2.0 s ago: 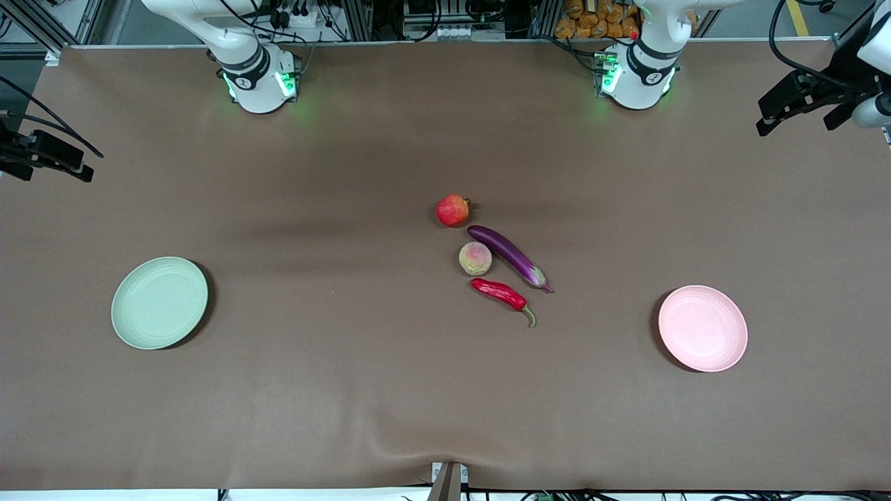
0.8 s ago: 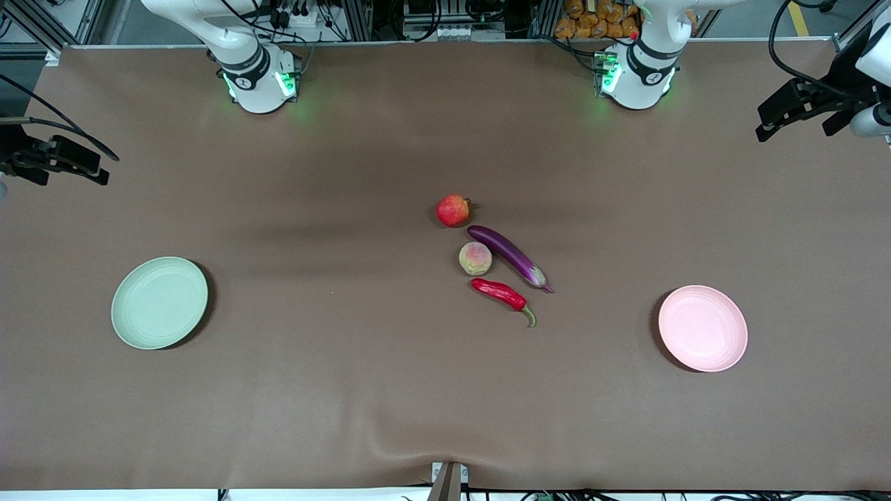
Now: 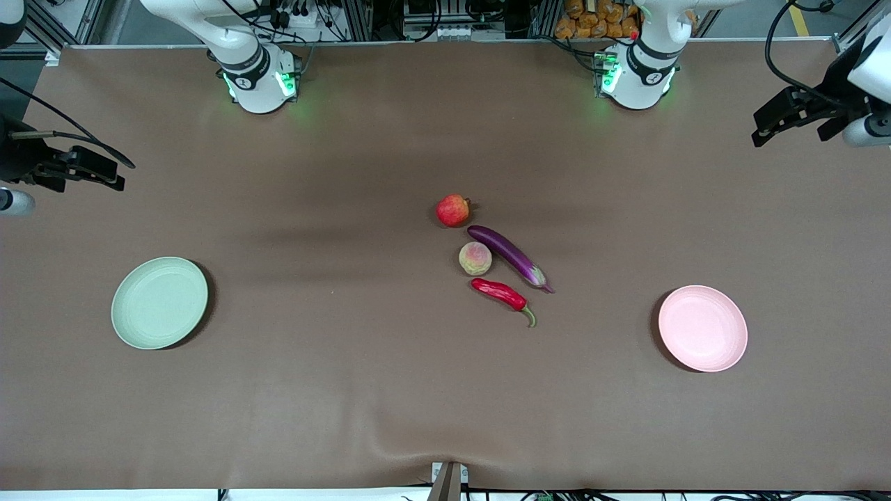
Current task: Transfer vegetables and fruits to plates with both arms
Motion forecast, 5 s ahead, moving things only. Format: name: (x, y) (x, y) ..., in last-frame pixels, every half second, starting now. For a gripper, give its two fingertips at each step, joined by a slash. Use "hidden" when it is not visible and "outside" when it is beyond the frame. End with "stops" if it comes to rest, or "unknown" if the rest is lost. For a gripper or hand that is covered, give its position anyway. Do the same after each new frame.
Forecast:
purple eggplant: (510, 256) (510, 256) (510, 256) (510, 256) (510, 256) (510, 256) (510, 256) (522, 258) (582, 267) (649, 285) (708, 301)
robot's left gripper: (754, 145)/(814, 138) (742, 169)/(800, 163) (673, 233)/(720, 219) (573, 286)/(605, 261) (530, 276)/(553, 248) (518, 266)/(536, 241) (516, 270)/(531, 249) (519, 272)/(527, 262) (601, 283)/(612, 274) (690, 305)/(702, 297) (708, 315)/(719, 309)
robot's right gripper: (68, 187)/(122, 186) (93, 194)/(143, 192) (166, 228)/(206, 224) (205, 225)/(242, 224) (285, 226)/(319, 231) (334, 229)/(369, 234) (344, 231)/(378, 237) (364, 241)/(397, 249) (397, 224)/(430, 229) (428, 201)/(462, 205) (436, 208)/(469, 211)

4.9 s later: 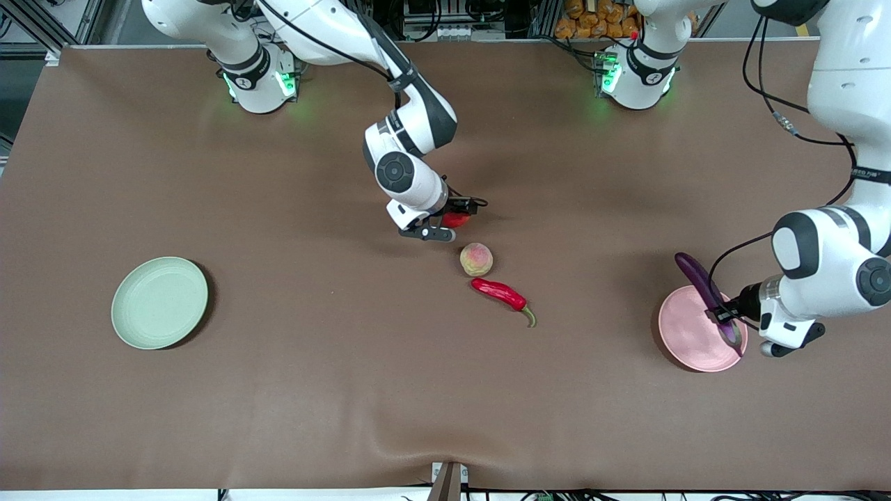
red pomegranate: (452, 213) (451, 215) (428, 239) (369, 265) (272, 295) (162, 302) (133, 299) (131, 317) (131, 319) hidden (124, 305)
purple eggplant: (709, 301) (704, 304) (704, 308) (694, 311) stops
red chili pepper: (504, 296) (504, 296) (504, 296) (504, 296) (504, 296) (504, 296) (504, 296) (504, 296) (505, 295) (532, 305) (625, 328)
robot's left gripper: (709, 314)/(721, 308) (703, 316)/(714, 311) (705, 319)/(716, 314) (701, 326)/(727, 314) (686, 339)/(717, 322) (576, 333)/(597, 303) (520, 329)/(529, 293) (506, 315)/(511, 280) (509, 305)/(515, 280) (531, 315)/(535, 303) (633, 338)/(640, 327)
robot's right gripper: (435, 208)/(468, 211) (439, 208)/(469, 210) (420, 229)/(450, 239) (360, 254)/(392, 266) (267, 291)/(301, 293) (145, 300)/(176, 296) (125, 291)/(153, 286) (112, 309)/(145, 301) (163, 321)/(196, 306) (272, 296)/(307, 290) (341, 277)/(378, 279)

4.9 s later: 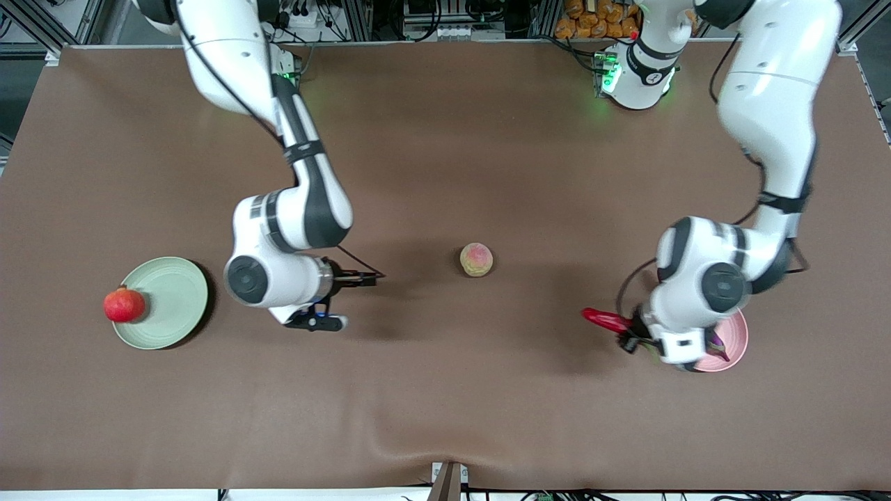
pink-green peach: (475, 259) (476, 259) (476, 260) (483, 263) (488, 268) (490, 271) (491, 275) (413, 283) (317, 292) (198, 302) (173, 301)
red chili pepper: (618, 327) (675, 333) (715, 330) (731, 322) (729, 319) (723, 319) stops
robot's left gripper: (623, 337)/(630, 326) (686, 344)/(697, 336) (715, 341)/(727, 335) (732, 332)/(744, 327) (727, 326)/(739, 321) (722, 325)/(739, 317) (731, 335)/(766, 319) (762, 290)/(809, 274) (776, 232)/(835, 218) (756, 209)/(818, 196) (754, 185)/(814, 172)
robot's right gripper: (335, 277)/(371, 278) (418, 270)/(456, 265) (443, 281)/(479, 269) (463, 270)/(498, 258) (468, 266)/(502, 255) (471, 272)/(505, 261) (477, 276)/(507, 267) (432, 295)/(466, 290) (305, 290)/(339, 295) (181, 303)/(211, 301) (146, 297)/(173, 292)

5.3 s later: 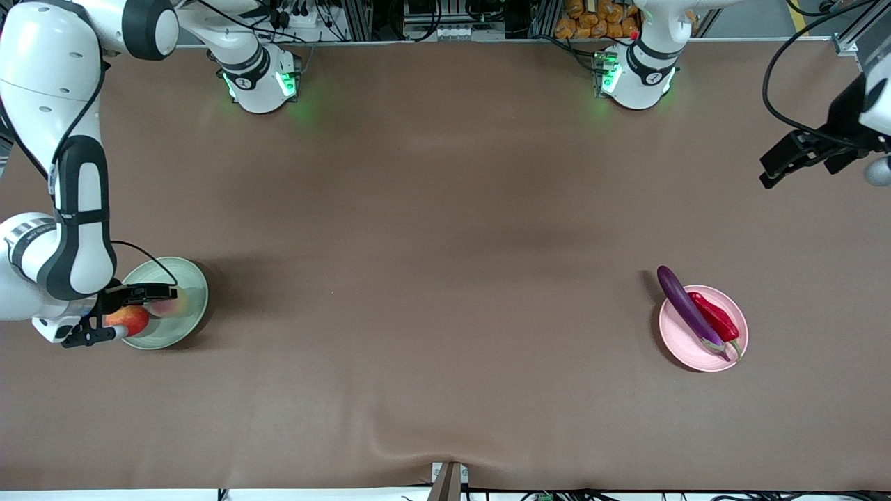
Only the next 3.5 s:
robot's left gripper: (763, 186)/(821, 172) (771, 187)/(825, 172) (769, 185)/(823, 170) (772, 185)/(826, 170) (774, 185)/(829, 171) (774, 185)/(829, 171) (768, 161)/(826, 151) (769, 139)/(829, 130)
robot's right gripper: (143, 301)/(173, 294) (124, 311)/(158, 301) (67, 279)/(109, 268) (70, 203)/(123, 199) (54, 164)/(109, 167) (56, 164)/(110, 167) (61, 172)/(115, 175) (57, 175)/(111, 178)

